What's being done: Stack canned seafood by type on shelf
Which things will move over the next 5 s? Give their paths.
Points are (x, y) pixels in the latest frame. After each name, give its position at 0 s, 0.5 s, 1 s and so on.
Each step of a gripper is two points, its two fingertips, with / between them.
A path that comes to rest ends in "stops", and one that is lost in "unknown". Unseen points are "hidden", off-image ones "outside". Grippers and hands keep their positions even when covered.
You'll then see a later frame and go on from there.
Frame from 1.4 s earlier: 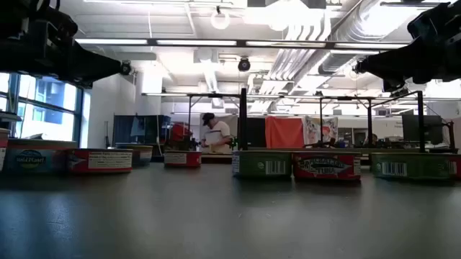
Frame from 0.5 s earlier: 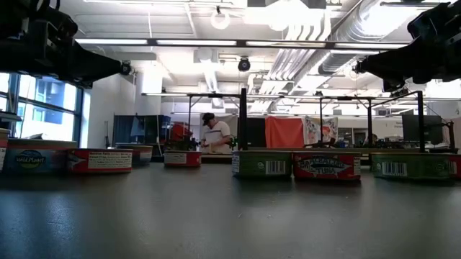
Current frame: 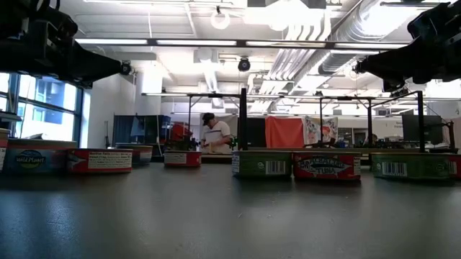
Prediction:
right gripper: (357, 65)/(357, 69) (357, 65)/(357, 69) (357, 65)/(357, 69) (357, 65)/(357, 69) (360, 51)/(364, 47) (357, 30)/(363, 18) (319, 37)/(324, 26) (305, 63)/(308, 62) (308, 104)/(315, 109) (312, 141)/(330, 148) (312, 150)/(365, 155)

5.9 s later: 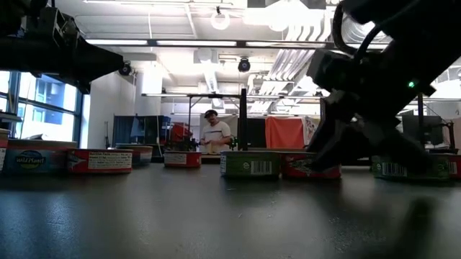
red tuna can: (311, 165) (312, 161) (313, 161) (313, 163) (313, 163) (303, 163) (304, 163) (297, 163) (287, 163) stops
left gripper: (123, 60)/(123, 63) (123, 59)/(123, 63) (123, 59)/(123, 63) (125, 63)/(125, 66) (125, 65)/(125, 69) (123, 64)/(123, 68) (123, 63)/(123, 66) (123, 63)/(123, 66) (123, 63)/(123, 66) (120, 43)/(123, 49) (130, 53)/(132, 57)
right gripper: (311, 167)/(426, 168) (314, 155)/(438, 157) (315, 124)/(410, 127) (311, 109)/(349, 114) (305, 130)/(311, 133) (299, 156)/(375, 157) (301, 160)/(393, 171) (288, 137)/(363, 149) (272, 109)/(325, 118) (307, 121)/(319, 125) (303, 125)/(306, 128)

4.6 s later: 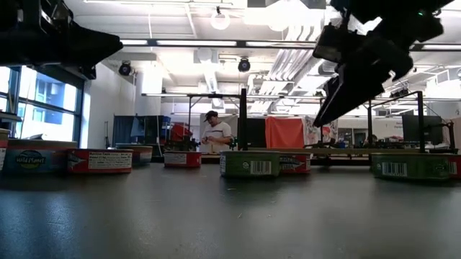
left gripper: (120, 39)/(122, 45) (133, 56)/(135, 60) (138, 67)/(138, 70) stops
right gripper: (314, 124)/(318, 126) (300, 125)/(303, 128) (280, 125)/(287, 130) (274, 163)/(355, 176) (283, 164)/(365, 169) (292, 165)/(375, 162) (288, 160)/(373, 166) (287, 159)/(372, 171) (287, 146)/(358, 165) (288, 133)/(354, 145) (287, 146)/(352, 142)

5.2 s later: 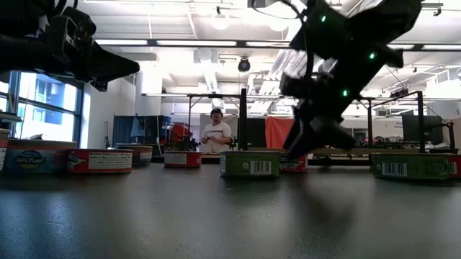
red tuna can: (285, 163) (282, 161) (294, 153) (292, 145) (306, 162) (304, 162) (301, 163) (333, 163) (333, 163) (328, 163) (312, 158)
green seafood can: (411, 167) (411, 167) (411, 167) (411, 167) (411, 167) (411, 167) (411, 167) (411, 167) (411, 167) (406, 167) (401, 166)
right gripper: (287, 156)/(349, 147) (282, 160)/(338, 173) (295, 153)/(361, 173) (289, 136)/(339, 163) (285, 127)/(326, 153) (292, 139)/(315, 152) (299, 150)/(304, 151) (305, 130)/(318, 129) (330, 153)/(390, 135) (331, 158)/(411, 150) (317, 154)/(398, 150)

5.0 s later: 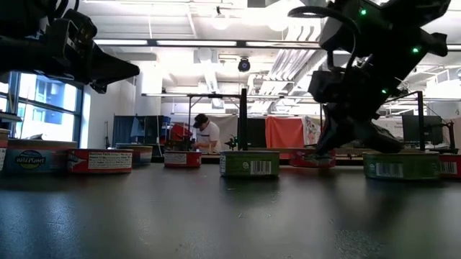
red tuna can: (312, 158) (303, 160) (293, 161) (285, 163) (281, 161) (257, 142) (246, 155) (240, 163) (240, 163) hidden hidden
green seafood can: (401, 166) (395, 166) (390, 166) (386, 166) (396, 167) (431, 168) stops
left gripper: (139, 69)/(139, 73) (139, 69)/(139, 73) (139, 69)/(139, 73) (139, 69)/(139, 73) (139, 70)/(139, 73) (139, 69)/(139, 73) (142, 80)/(142, 84) (159, 95)/(160, 97) (197, 116)/(201, 114) (163, 152)/(226, 150) (166, 155)/(236, 154)
right gripper: (317, 154)/(398, 150) (307, 150)/(381, 139) (297, 145)/(363, 129) (288, 144)/(349, 124) (288, 158)/(349, 159) (291, 147)/(349, 163) (268, 139)/(293, 146) (264, 137)/(269, 139) (290, 145)/(292, 147) (282, 128)/(286, 131) (272, 128)/(330, 113)

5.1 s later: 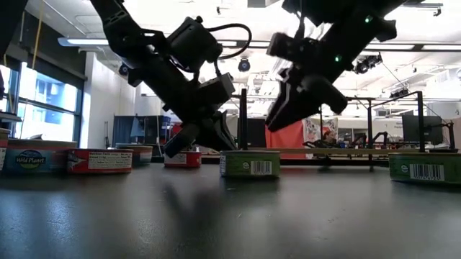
red tuna can: hidden hidden (249, 149) (266, 127) (281, 109) (269, 132) (267, 141) stops
left gripper: (168, 154)/(237, 153) (174, 143)/(242, 147) (181, 132)/(246, 140) (189, 122)/(223, 126) (188, 116)/(192, 115) (157, 126)/(161, 124) (159, 123)/(162, 121) (160, 121)/(164, 119) (161, 120)/(165, 118) (161, 118)/(165, 116) (163, 115)/(166, 112)
right gripper: (269, 129)/(341, 109) (262, 133)/(331, 134) (254, 138)/(321, 158) (269, 122)/(325, 130) (285, 110)/(325, 104) (277, 135)/(300, 131) (273, 135)/(292, 124) (269, 128)/(263, 98) (267, 129)/(259, 104) (272, 97)/(268, 82) (286, 70)/(290, 73)

